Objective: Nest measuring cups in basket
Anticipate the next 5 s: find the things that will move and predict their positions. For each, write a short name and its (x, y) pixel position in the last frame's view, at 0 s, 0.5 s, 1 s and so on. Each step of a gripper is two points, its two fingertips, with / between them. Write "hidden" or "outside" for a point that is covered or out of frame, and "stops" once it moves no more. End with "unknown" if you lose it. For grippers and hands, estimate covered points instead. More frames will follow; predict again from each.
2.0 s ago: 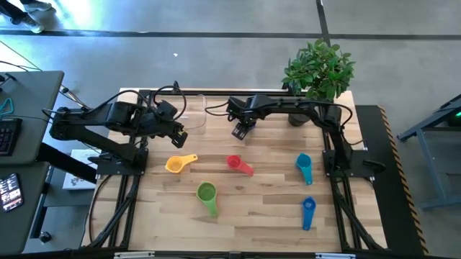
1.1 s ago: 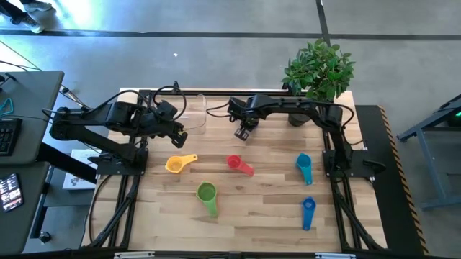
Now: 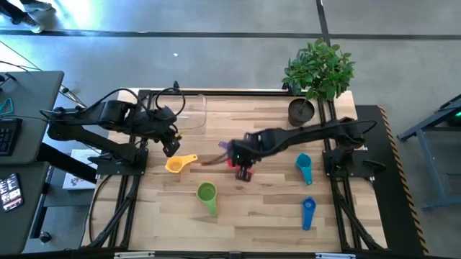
purple measuring cup: (233, 149) (220, 168) (211, 178) (208, 183) (218, 187) (227, 191) (235, 196) (239, 200) stops
robot's left gripper: (179, 136)/(181, 137) (179, 140)/(180, 141) (180, 142)/(181, 143) (180, 143)/(182, 143) (182, 143)/(183, 144) (183, 144)/(184, 144) (183, 145)/(184, 146) (182, 145)/(184, 147) (182, 145)/(184, 147) (183, 145)/(184, 147) (185, 143)/(188, 148)
robot's right gripper: (238, 162)/(238, 162) (230, 178)/(230, 178) (225, 185)/(225, 185) (221, 182)/(221, 182) (233, 186)/(233, 186) (242, 189)/(242, 189) (249, 202)/(249, 202) (251, 205)/(251, 205) (253, 207)/(251, 206) (258, 207)/(255, 202) (256, 193)/(257, 187)

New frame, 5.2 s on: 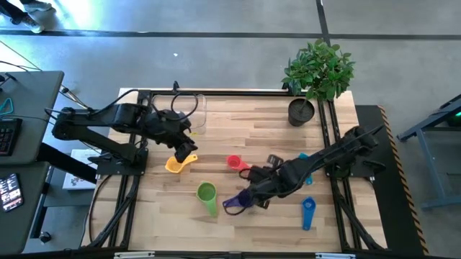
robot's left gripper: (194, 144)/(197, 148) (212, 153)/(214, 158) (226, 166)/(229, 171) (234, 178)/(237, 182) (236, 184)/(239, 188) (239, 185)/(242, 190) (238, 189)/(241, 194) (238, 190)/(241, 195) (239, 192)/(241, 195) stops
robot's right gripper: (258, 183)/(260, 178) (266, 154)/(270, 150) (269, 137)/(274, 133) stops

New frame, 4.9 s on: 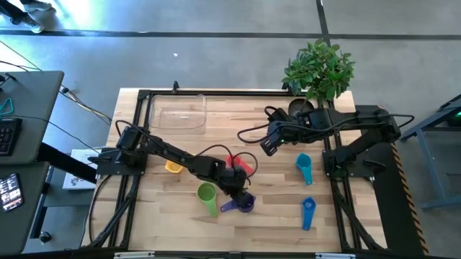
purple measuring cup: (240, 203) (227, 200) (215, 196) (205, 194) hidden hidden hidden (207, 195) (209, 194) (214, 193) (216, 192)
green measuring cup: (207, 197) (207, 197) (207, 197) (207, 197) (207, 197) (207, 197) (207, 197) (207, 197) hidden (215, 195) (218, 194)
robot's left gripper: (241, 196)/(242, 196) (237, 182)/(238, 182) (206, 184)/(206, 184) (197, 185)/(198, 185) (198, 187)/(198, 187) (198, 188)/(198, 188) (196, 192)/(199, 192) (193, 199)/(198, 199) (192, 205)/(196, 205) (203, 203)/(207, 203) (208, 204)/(212, 204)
robot's right gripper: (268, 134)/(272, 130) (268, 133)/(272, 129) (268, 129)/(272, 125) (268, 129)/(272, 125) (268, 130)/(272, 126) (268, 130)/(272, 126) (268, 131)/(272, 126) (268, 130)/(271, 126) (268, 130)/(271, 126) (268, 130)/(271, 126) (268, 145)/(271, 140)

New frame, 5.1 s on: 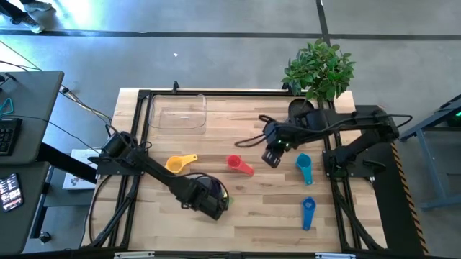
robot's left gripper: (209, 205)/(213, 205) (212, 203)/(216, 203) (212, 202)/(216, 203) (213, 204)/(217, 207) (214, 204)/(217, 206) (216, 200)/(219, 202) (219, 202)/(222, 204) (221, 199)/(224, 201) (222, 198)/(225, 200) (220, 202)/(223, 204) (208, 195)/(212, 197)
robot's right gripper: (267, 150)/(270, 146) (252, 176)/(254, 171) (238, 179)/(240, 175) (230, 184)/(233, 181) (233, 185)/(236, 182) (232, 186)/(236, 182) (234, 190)/(237, 187) (232, 191)/(235, 188) (232, 194)/(235, 190) (233, 190)/(237, 187) (237, 184)/(241, 180)

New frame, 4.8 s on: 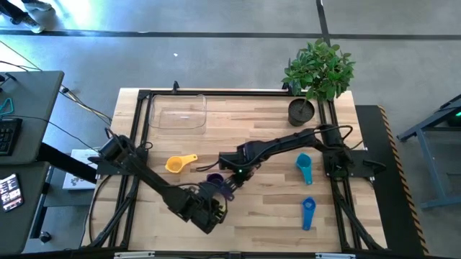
robot's left gripper: (215, 200)/(219, 202) (195, 183)/(199, 185) (174, 163)/(178, 166) (171, 148)/(174, 152) (168, 152)/(171, 155) (168, 156)/(170, 159) (168, 152)/(170, 155) (172, 153)/(174, 156) (172, 155)/(174, 158) (173, 156)/(174, 160) (175, 158)/(175, 158)
robot's right gripper: (237, 186)/(240, 183) (240, 183)/(243, 179) (244, 180)/(248, 177) (253, 174)/(257, 171) (269, 169)/(274, 165) (271, 172)/(273, 167) (269, 165)/(271, 160) (269, 161)/(270, 156) stops

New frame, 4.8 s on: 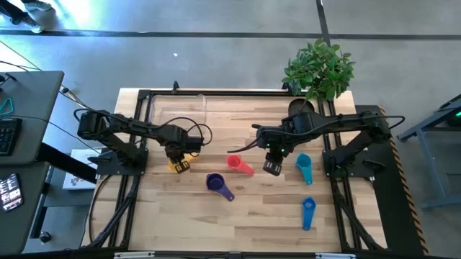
yellow measuring cup: (182, 162) (188, 161) (200, 163) (207, 168) (212, 173) (215, 180) (215, 183) stops
robot's left gripper: (174, 157)/(175, 158) (179, 158)/(180, 159) (194, 158)/(194, 158) (207, 159)/(207, 160) (216, 165)/(216, 165) (218, 171)/(218, 171) (217, 174)/(217, 174) (218, 174)/(217, 175) (217, 173)/(215, 175) (216, 169)/(213, 172) (205, 158)/(203, 162)
robot's right gripper: (268, 161)/(270, 156) (266, 158)/(268, 153) (262, 150)/(266, 146) (262, 134)/(267, 132) (263, 128)/(268, 128) (262, 129)/(268, 128) (262, 129)/(268, 129) (263, 130)/(268, 129) (263, 130)/(268, 129) (263, 132)/(268, 131) (269, 140)/(274, 137)

